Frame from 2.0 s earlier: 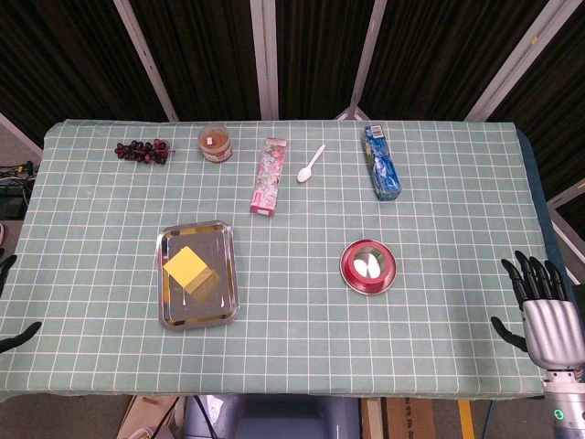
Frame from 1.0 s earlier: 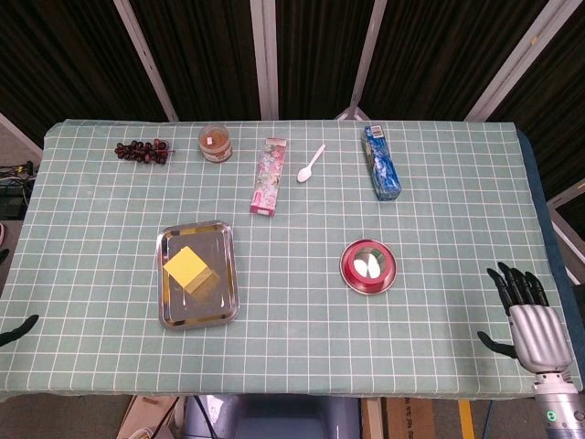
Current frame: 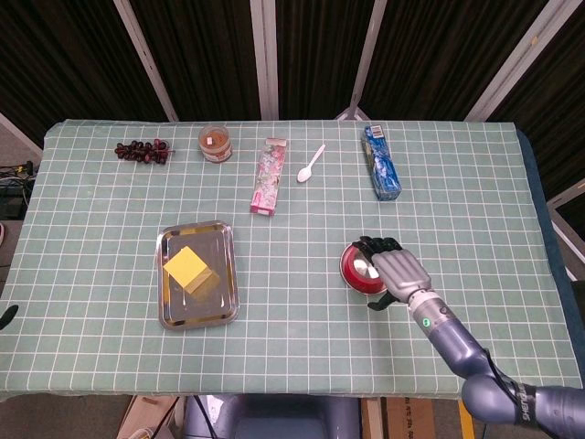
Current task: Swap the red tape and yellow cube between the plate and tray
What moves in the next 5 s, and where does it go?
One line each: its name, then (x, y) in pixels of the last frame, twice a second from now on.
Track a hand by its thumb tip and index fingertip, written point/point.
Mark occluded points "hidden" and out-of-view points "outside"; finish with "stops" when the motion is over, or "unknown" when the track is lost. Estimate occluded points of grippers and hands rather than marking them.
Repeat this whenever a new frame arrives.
red tape roll: (368, 265) (368, 265) (368, 265) (368, 265) (366, 265) (360, 264) (330, 260) (296, 254) (283, 247) stops
left robot hand: (17, 305)/(0, 243) (13, 305)/(0, 242) (11, 303)/(0, 241) (10, 303)/(0, 241) (13, 304)/(0, 242) (17, 304)/(0, 242) (13, 304)/(0, 242) (10, 304)/(0, 241) (5, 304)/(0, 242) (10, 305)/(0, 242) (26, 305)/(0, 240)
right robot hand: (368, 305)/(353, 243) (353, 295)/(338, 240) (360, 295)/(345, 242) (365, 291)/(347, 240) (365, 287)/(347, 242) (358, 285)/(342, 244) (329, 282)/(312, 241) (293, 276)/(277, 235) (279, 271)/(263, 228) (289, 270)/(268, 217) (341, 265)/(325, 204)

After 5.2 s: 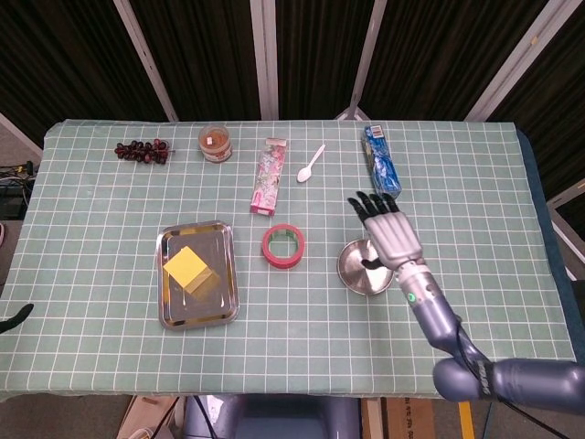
yellow cube: (187, 269) (187, 269) (187, 269) (189, 270) (191, 271) (204, 266) (241, 273) (289, 291) (295, 294) stops
left robot hand: (32, 305)/(0, 240) (92, 279)/(97, 210) (155, 280)/(174, 221) (173, 288)/(197, 233) (178, 291)/(205, 242) (191, 284)/(219, 240) (228, 290)/(256, 249) (276, 305)/(306, 270) (290, 320)/(324, 279) (269, 267)/(299, 219) (266, 261)/(293, 216)
right robot hand: (362, 262)/(348, 199) (447, 318)/(455, 252) (465, 335)/(478, 270) (467, 335)/(482, 270) (465, 334)/(482, 269) (465, 332)/(483, 267) (468, 330)/(488, 266) (473, 327)/(496, 263) (475, 327)/(498, 263) (475, 327)/(499, 264) (481, 328)/(505, 266)

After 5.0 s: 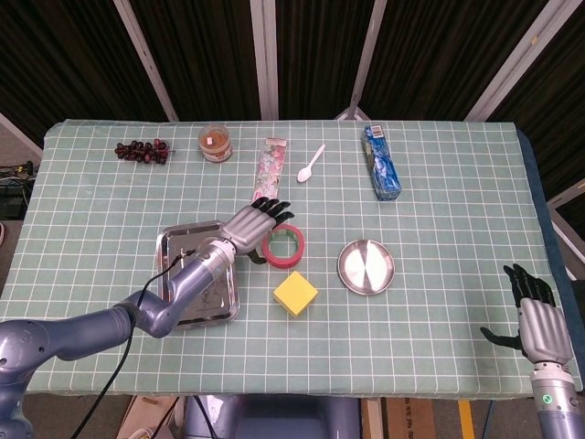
red tape roll: (283, 246) (283, 246) (285, 249) (289, 243) (227, 248) (199, 264) (195, 269) stops
left robot hand: (266, 261)/(293, 216) (275, 269)/(304, 225) (281, 272)/(310, 232) (285, 267)/(313, 227) (223, 271)/(249, 229) (190, 285)/(216, 243) (182, 284)/(207, 233) (142, 286)/(154, 225) (77, 295)/(69, 232) (62, 298)/(47, 236) (59, 297)/(44, 235)
right robot hand: (481, 328)/(505, 266) (481, 328)/(504, 267) (479, 328)/(502, 266) (477, 327)/(499, 266) (471, 330)/(492, 268) (470, 330)/(490, 268) (457, 332)/(472, 267) (411, 335)/(405, 270) (333, 336)/(297, 278) (297, 330)/(253, 282) (300, 322)/(258, 279)

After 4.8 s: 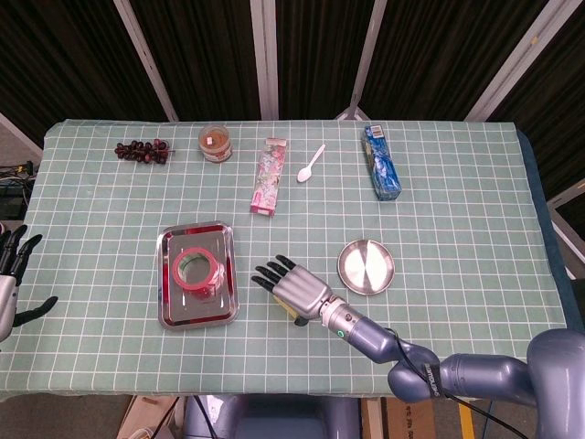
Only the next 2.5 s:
yellow cube: (295, 294) (296, 295) (318, 284) (368, 261) stops
right robot hand: (296, 323)/(252, 278) (301, 318)/(266, 280) (319, 304)/(294, 271) (367, 280)/(348, 246) (372, 282)/(349, 240) (378, 284)/(349, 232)

